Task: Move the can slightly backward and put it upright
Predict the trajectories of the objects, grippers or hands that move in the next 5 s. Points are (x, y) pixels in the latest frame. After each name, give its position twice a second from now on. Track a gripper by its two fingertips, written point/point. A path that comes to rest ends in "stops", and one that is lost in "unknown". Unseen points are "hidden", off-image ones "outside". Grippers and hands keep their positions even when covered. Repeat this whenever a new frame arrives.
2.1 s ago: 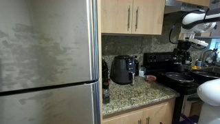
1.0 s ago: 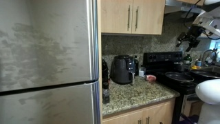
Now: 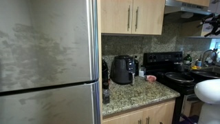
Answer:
gripper: (205, 36)/(197, 28) (204, 36)/(197, 27) (202, 38)/(194, 31) (198, 50)/(188, 44) (189, 57)/(179, 53) (182, 61)/(172, 57) (171, 64)/(164, 59) (168, 65)/(163, 60) (160, 68)/(158, 64) (159, 69)/(157, 65) (158, 72)/(156, 68)

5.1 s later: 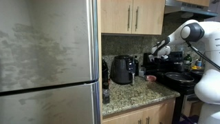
red can: (151, 78) (151, 78) (151, 78) (151, 78) (151, 78) (151, 78) (151, 78) (153, 74) (156, 70) (157, 70) (158, 71)
gripper: (158, 72)/(156, 68) (155, 73)/(153, 70) (153, 73)/(152, 70) (153, 76)/(150, 72) (153, 78)/(151, 74) (155, 80)/(153, 77) (155, 80)/(153, 78) (155, 79)/(153, 77) (161, 70)/(159, 69) (166, 70)/(162, 69) (166, 69)/(162, 68)

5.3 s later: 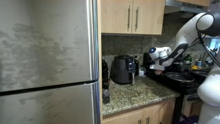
gripper: (164, 69)/(160, 68) (162, 71)/(158, 71) (164, 71)/(160, 72) (164, 76)/(160, 77) (165, 77)/(160, 77) (166, 79)/(162, 79) (165, 77)/(161, 77) (166, 78)/(162, 78) stops

